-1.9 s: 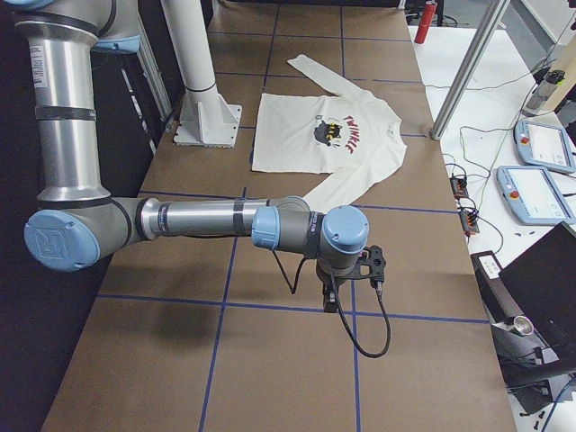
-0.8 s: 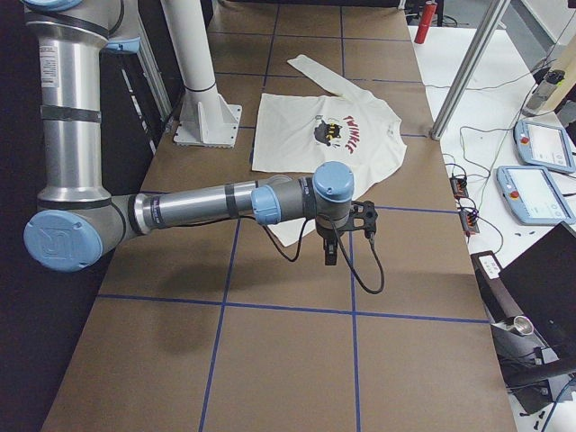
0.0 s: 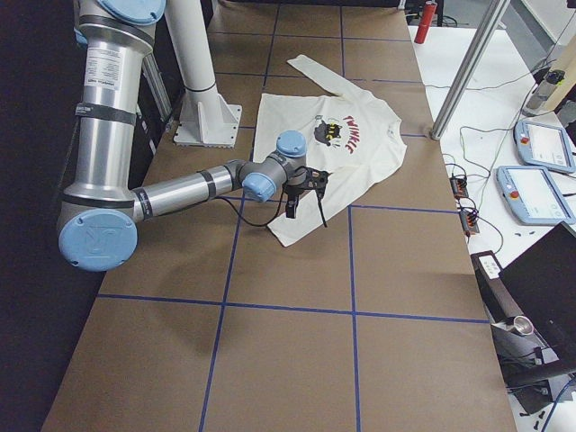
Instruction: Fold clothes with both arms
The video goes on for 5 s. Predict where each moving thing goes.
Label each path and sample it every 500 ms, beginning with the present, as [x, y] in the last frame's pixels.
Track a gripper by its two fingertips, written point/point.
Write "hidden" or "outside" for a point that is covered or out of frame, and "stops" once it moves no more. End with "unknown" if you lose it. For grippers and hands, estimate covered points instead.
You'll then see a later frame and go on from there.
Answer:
robot's right gripper: [299, 195]/[294, 217] [291, 211]/[285, 231] [287, 219]/[282, 238] [285, 222]/[279, 241] [281, 225]/[275, 245] [280, 229]/[274, 248] [280, 225]/[275, 245] [279, 222]/[273, 243] [279, 224]/[273, 243] [277, 230]/[276, 233] [286, 221]/[286, 222]

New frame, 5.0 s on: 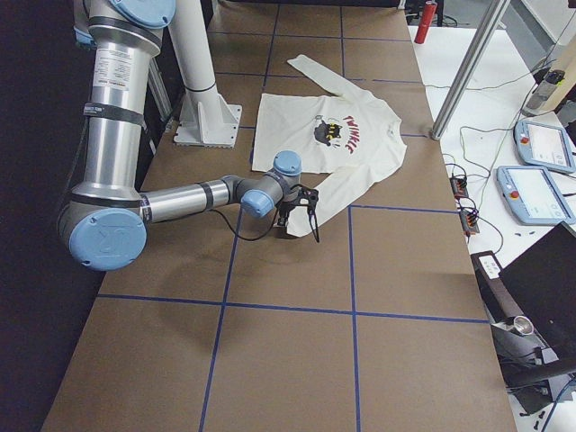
white long-sleeve printed shirt: [334, 139] [333, 136] [332, 132] [331, 129] stops
robot's left gripper: outside outside outside outside outside outside outside/[338, 5] [318, 25]/[322, 32] [299, 49]/[306, 55] [297, 53]/[303, 60] [295, 55]/[301, 63]
robot's right gripper: [285, 222]/[285, 222] [322, 173]/[322, 174] [364, 108]/[364, 109] [369, 71]/[369, 71] [352, 70]/[352, 71] [349, 65]/[350, 79] [351, 74]/[351, 91] [352, 112]/[353, 127] [352, 145]/[356, 162] [349, 151]/[353, 169] [349, 150]/[353, 168]

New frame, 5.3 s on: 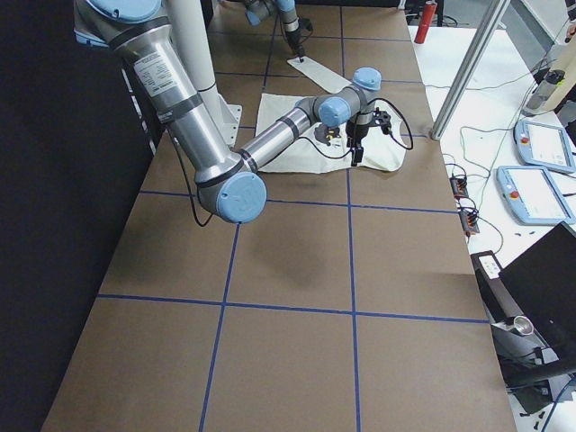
robot's left gripper: [295, 55]/[301, 63] [296, 58]/[299, 62] [297, 60]/[298, 62] [297, 61]/[297, 61] [319, 54]/[319, 54] [348, 50]/[348, 50] [367, 69]/[367, 69] [364, 110]/[365, 110] [367, 133]/[369, 135] [360, 127]/[365, 134] [346, 99]/[348, 107]
robot's right gripper: [349, 148]/[353, 166] [349, 146]/[353, 164] [349, 146]/[354, 164] [351, 151]/[355, 169] [338, 169]/[341, 188] [327, 190]/[329, 211] [328, 191]/[329, 213] [329, 190]/[329, 212] [329, 190]/[330, 211] [333, 182]/[333, 204] [322, 156]/[320, 176]

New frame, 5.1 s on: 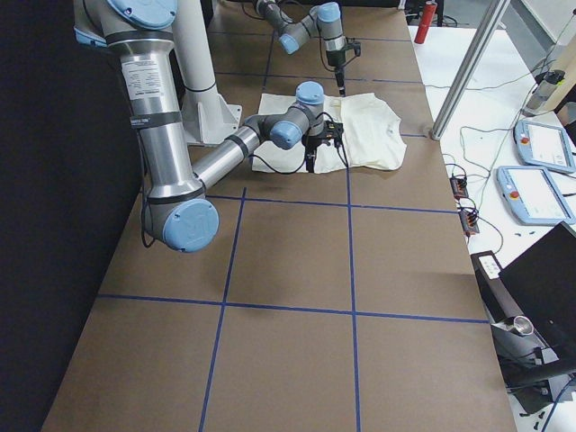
robot's left gripper: [341, 87]/[342, 96] [324, 59]/[321, 68] [321, 57]/[318, 65] [321, 57]/[318, 65] [321, 58]/[318, 66] [321, 58]/[318, 66] [321, 59]/[318, 67] [309, 67]/[310, 74] [284, 81]/[288, 89] [268, 89]/[272, 97] [265, 90]/[269, 98]
robot's right gripper: [315, 152]/[312, 171] [279, 149]/[274, 166] [263, 155]/[257, 171] [260, 160]/[254, 176] [260, 162]/[254, 177] [260, 163]/[257, 170] [260, 164]/[259, 168] [263, 161]/[263, 161] [266, 155]/[266, 155] stops

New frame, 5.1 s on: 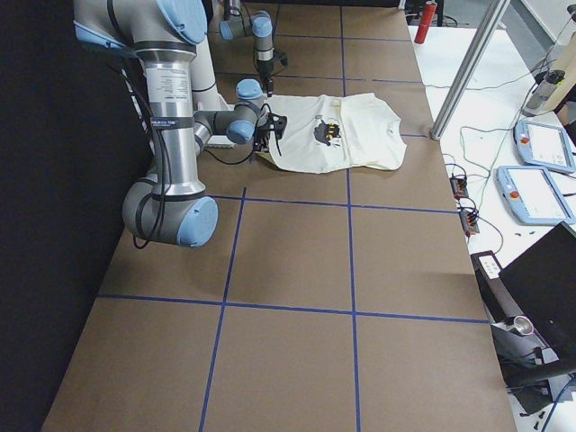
white long-sleeve printed shirt: [328, 133] [328, 133] [328, 133] [328, 133] [328, 133] [328, 131] [317, 129] [306, 127] [306, 126] [317, 126] [323, 127]
robot's left gripper: [265, 91]/[269, 98] [266, 92]/[269, 98] [264, 94]/[266, 98] [262, 95]/[264, 99] [263, 97]/[263, 97] [262, 88]/[262, 88] [255, 73]/[255, 73] [236, 64]/[236, 64] [243, 61]/[243, 61] [278, 61]/[278, 62] [320, 58]/[320, 58]
robot's right gripper: [267, 151]/[267, 151] [268, 151]/[268, 151] [268, 151]/[268, 152] [269, 152]/[269, 152] [270, 151]/[270, 152] [267, 146]/[267, 147] [252, 134]/[252, 134] [233, 128]/[232, 129] [259, 133]/[259, 134] [303, 146]/[303, 147] [340, 144]/[340, 144]

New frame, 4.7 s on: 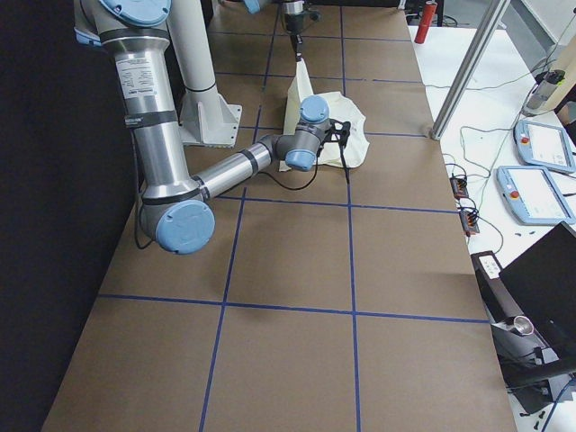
white long-sleeve printed shirt: [321, 126] [324, 128] [327, 129] [328, 130] [328, 131] [328, 131] [328, 131] [328, 131] [326, 133] [316, 138] [305, 143]
robot's left gripper: [298, 62]/[298, 62] [331, 63]/[331, 63] [343, 78]/[343, 78] [345, 82]/[345, 82] [345, 83]/[345, 83] [343, 77]/[348, 84] stops
robot's right gripper: [321, 146]/[321, 147] [349, 145]/[349, 146] [361, 152]/[361, 152] [362, 154]/[362, 155] [359, 151]/[358, 156] [355, 142]/[350, 161] [322, 144]/[317, 164] [309, 155]/[304, 175] [306, 161]/[303, 170] [302, 163]/[302, 164] [277, 163]/[277, 163]

